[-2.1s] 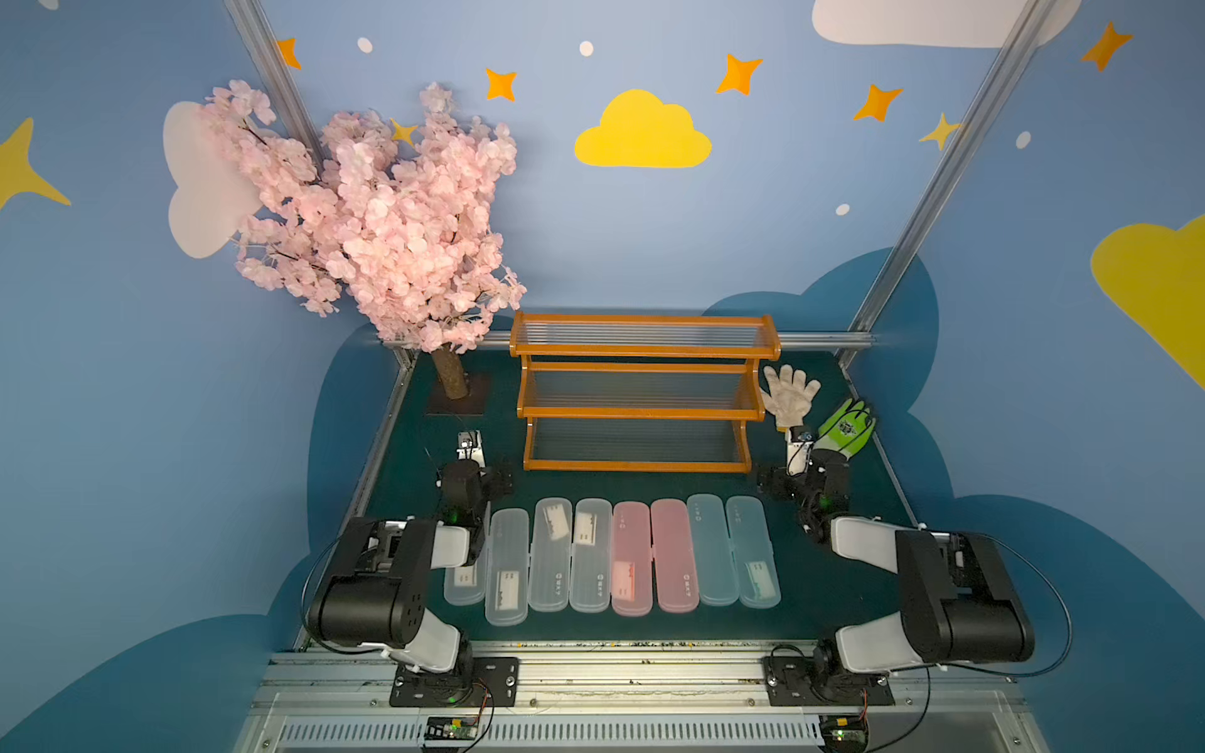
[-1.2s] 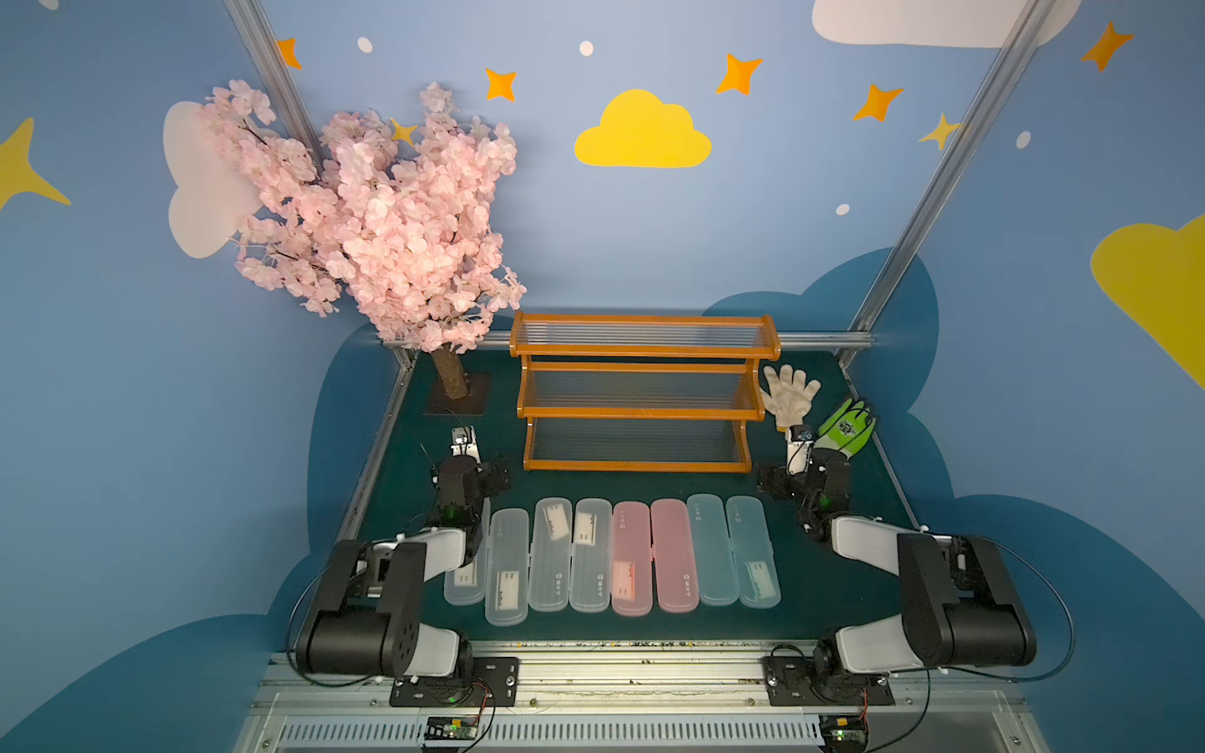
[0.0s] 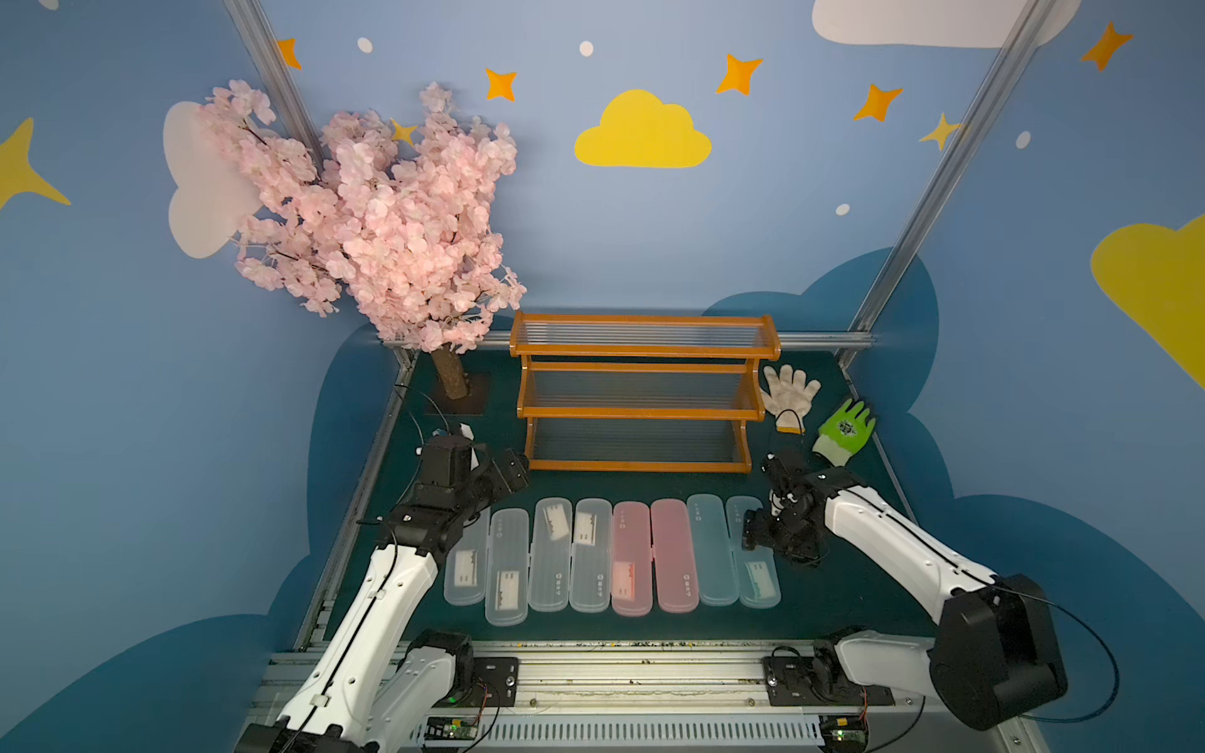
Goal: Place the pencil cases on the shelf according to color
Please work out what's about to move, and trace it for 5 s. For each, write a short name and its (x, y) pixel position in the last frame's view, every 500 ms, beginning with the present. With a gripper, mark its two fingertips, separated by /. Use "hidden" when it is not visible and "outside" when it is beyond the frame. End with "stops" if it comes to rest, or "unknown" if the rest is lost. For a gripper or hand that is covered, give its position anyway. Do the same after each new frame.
blue pencil case with label: (753, 552) (753, 552) (761, 550) (764, 550) (763, 550) (761, 550) (761, 550) (764, 535) (751, 476) (740, 384) (732, 339)
robot's left gripper: (485, 480)/(525, 458) (503, 475)/(542, 457) (516, 469)/(554, 455) (521, 470)/(560, 457) (523, 471)/(562, 458) (525, 470)/(564, 458) (527, 463)/(566, 452) (524, 456)/(563, 445) (526, 450)/(564, 437) (537, 424)/(575, 411) (541, 415)/(579, 402)
robot's right gripper: (746, 546)/(788, 558) (737, 547)/(780, 554) (738, 537)/(780, 542) (746, 544)/(789, 548) (748, 569)/(791, 576) (743, 577)/(788, 587) (744, 576)/(783, 585) (748, 567)/(789, 572) (737, 516)/(778, 516) (726, 427)/(766, 424) (710, 363)/(746, 362)

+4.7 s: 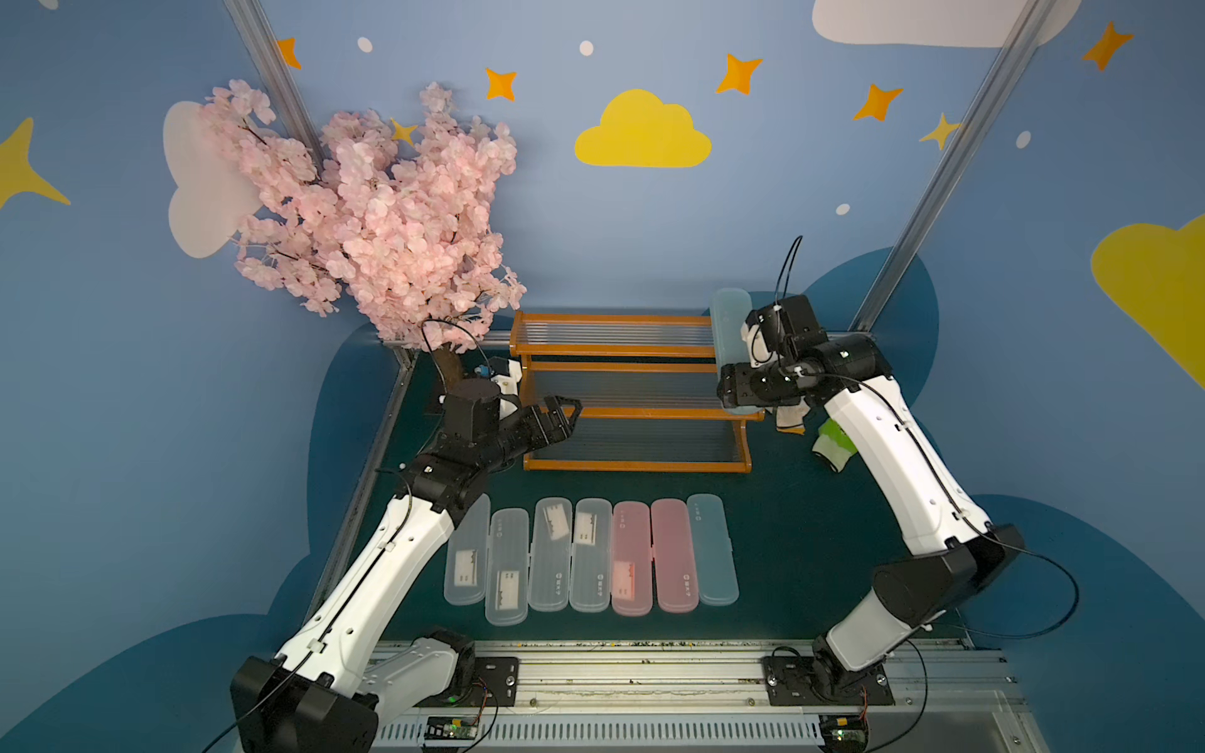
blue pencil case with label: (738, 350) (729, 331) (740, 326) (734, 339) stops
robot's left gripper: (539, 417)/(577, 404) (541, 415)/(579, 402) (541, 416)/(579, 403) (541, 417)/(579, 404) (540, 419)/(579, 406) (524, 444)/(566, 432) (518, 500)/(558, 484) (521, 502)/(561, 486) (525, 500)/(565, 485) (517, 506)/(560, 493) (508, 519)/(551, 504)
robot's right gripper: (720, 391)/(757, 389) (713, 368)/(749, 369) (721, 363)/(758, 365) (720, 362)/(760, 365) (718, 348)/(760, 352) (739, 417)/(783, 418) (717, 540)/(764, 543) (698, 570)/(741, 570) (702, 568)/(745, 569) (715, 557)/(761, 557) (708, 587)/(753, 580)

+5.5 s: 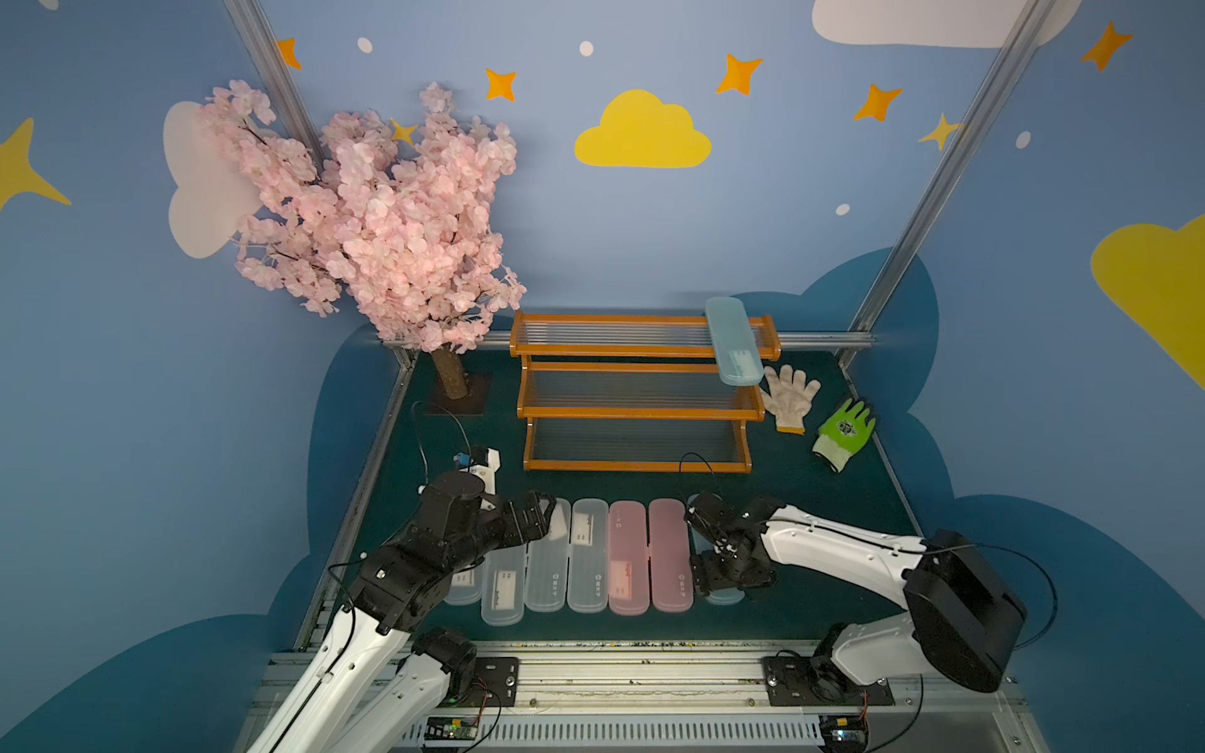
plain blue pencil case: (716, 548) (711, 520) (705, 491) (700, 463) (690, 417) (679, 370) (670, 342) stops
robot's left gripper: (509, 509)/(554, 501) (512, 507)/(556, 497) (509, 493)/(554, 480) (525, 438)/(572, 429) (535, 412)/(582, 406) (550, 425)/(593, 419) (562, 431)/(602, 424) (554, 440)/(596, 433) (528, 476)/(572, 469) (504, 511)/(550, 502) (512, 521)/(555, 507)
robot's right gripper: (703, 586)/(750, 579) (704, 588)/(743, 582) (714, 589)/(751, 581) (686, 509)/(727, 504) (670, 398)/(711, 397) (654, 367)/(692, 368) (654, 365)/(696, 366) (650, 349)/(699, 351) (710, 406)/(757, 408) (700, 549)/(744, 548) (652, 579)/(695, 575)

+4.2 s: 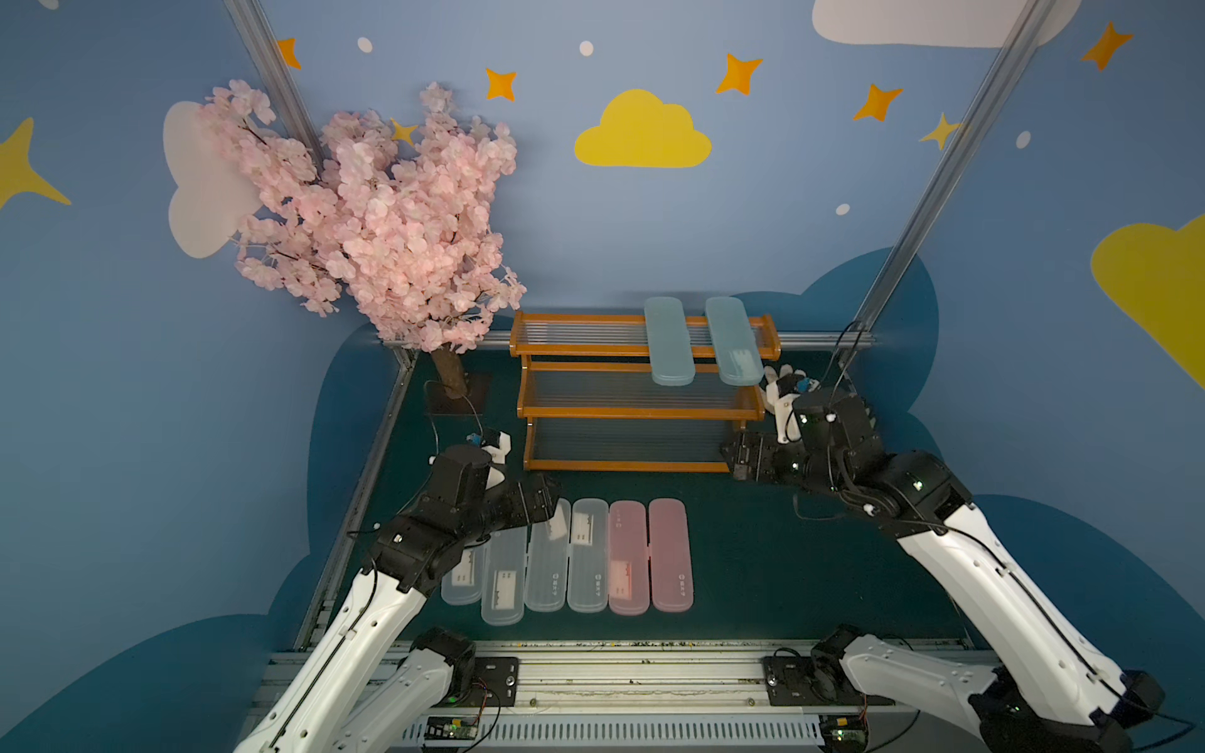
plain pink pencil case: (670, 555) (670, 555) (670, 555) (680, 554) (679, 553) (675, 552) (676, 532) (661, 497) (632, 458) (603, 420) (591, 404)
robot's left gripper: (516, 495)/(560, 488) (506, 518)/(551, 507) (515, 521)/(557, 506) (521, 519)/(563, 504) (526, 516)/(567, 502) (526, 515)/(567, 501) (512, 498)/(556, 485) (489, 473)/(535, 456) (503, 473)/(546, 459) (510, 489)/(551, 476) (509, 497)/(549, 483)
robot's right gripper: (720, 448)/(764, 450) (684, 573)/(728, 571) (647, 580)/(690, 575) (678, 589)/(723, 585) (671, 599)/(716, 592) (670, 599)/(710, 592) (686, 590)/(723, 582) (630, 531)/(669, 523) (592, 464)/(628, 461) (578, 440)/(614, 440) (574, 428)/(614, 427)

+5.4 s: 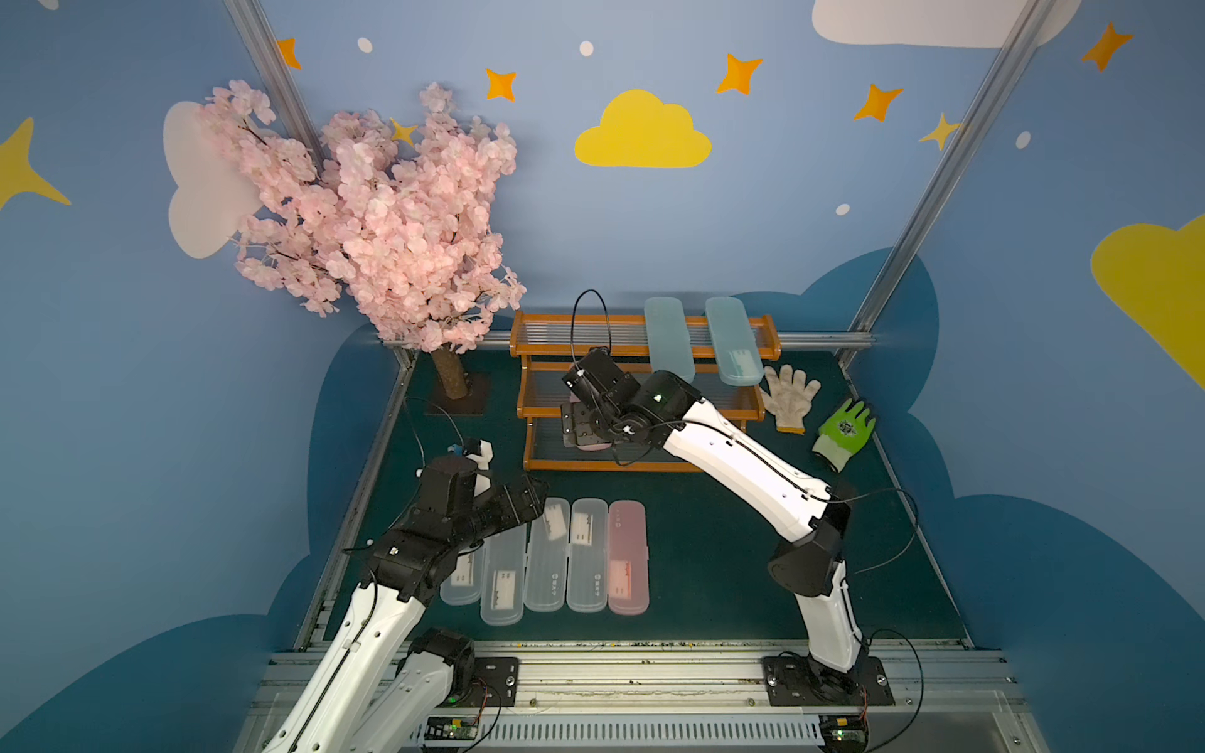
pink pencil case with label: (627, 557) (627, 557) (627, 557) (627, 557) (627, 557) (633, 557) (647, 555) (643, 555) (662, 550) (662, 487) (650, 442)
robot's left gripper: (506, 501)/(547, 486) (503, 504)/(544, 489) (503, 505)/(545, 489) (497, 511)/(540, 495) (495, 522)/(538, 504) (505, 524)/(548, 507) (509, 521)/(552, 505) (506, 520)/(550, 504) (507, 519)/(551, 502) (514, 488)/(558, 473) (519, 476)/(564, 463)
robot's right gripper: (570, 424)/(614, 420) (591, 467)/(601, 465) (581, 432)/(592, 431) (569, 473)/(607, 467) (625, 564)/(666, 556) (613, 576)/(653, 567) (646, 583)/(691, 573) (634, 604)/(677, 586) (656, 600)/(691, 589) (654, 529)/(692, 522) (631, 471)/(667, 466)

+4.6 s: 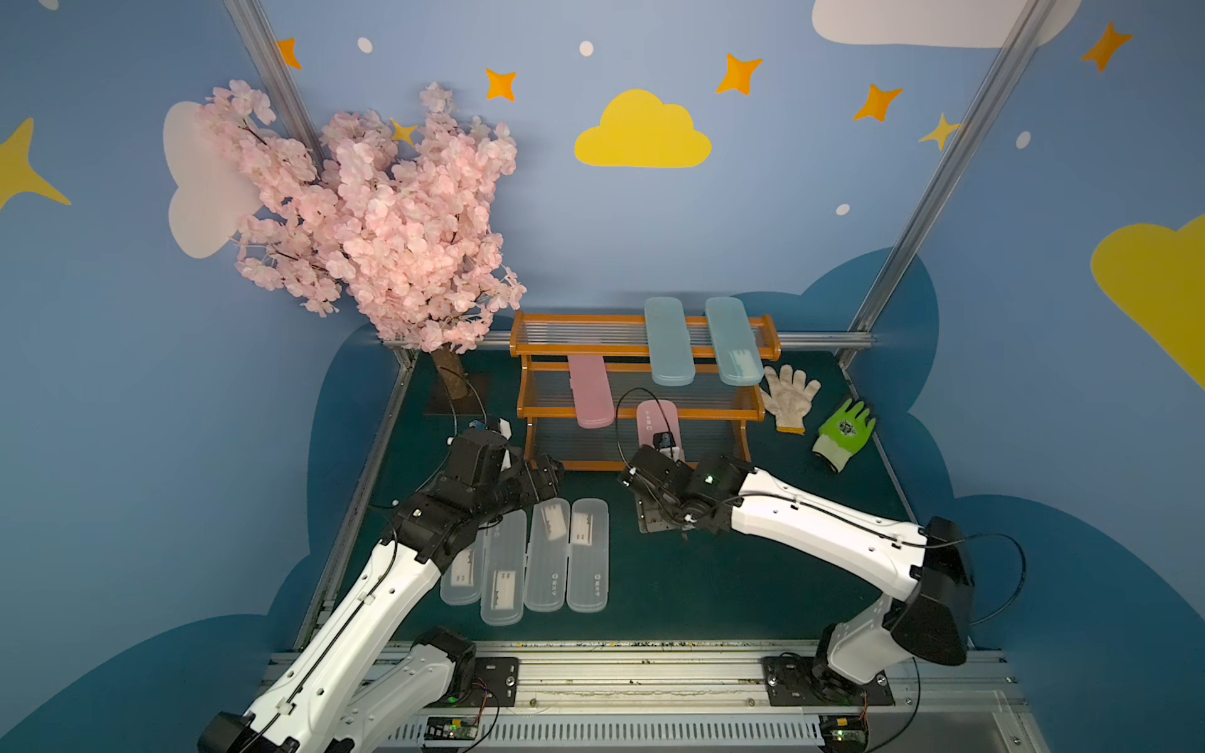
pink pencil case with label: (659, 465) (647, 434) (636, 404) (633, 397) stops
robot's left gripper: (517, 482)/(561, 467) (519, 475)/(563, 463) (519, 475)/(563, 463) (519, 475)/(562, 464) (514, 478)/(558, 468) (504, 495)/(548, 483) (504, 514)/(547, 502) (500, 524)/(544, 508) (493, 547)/(537, 525) stops
robot's right gripper: (647, 508)/(684, 502) (629, 461)/(664, 456) (627, 442)/(661, 438) (618, 430)/(659, 426) (613, 433)/(659, 427) (635, 459)/(647, 458) (640, 437)/(650, 436) (626, 447)/(654, 444) (609, 547)/(651, 537) (572, 569)/(614, 558) (593, 571)/(633, 564)

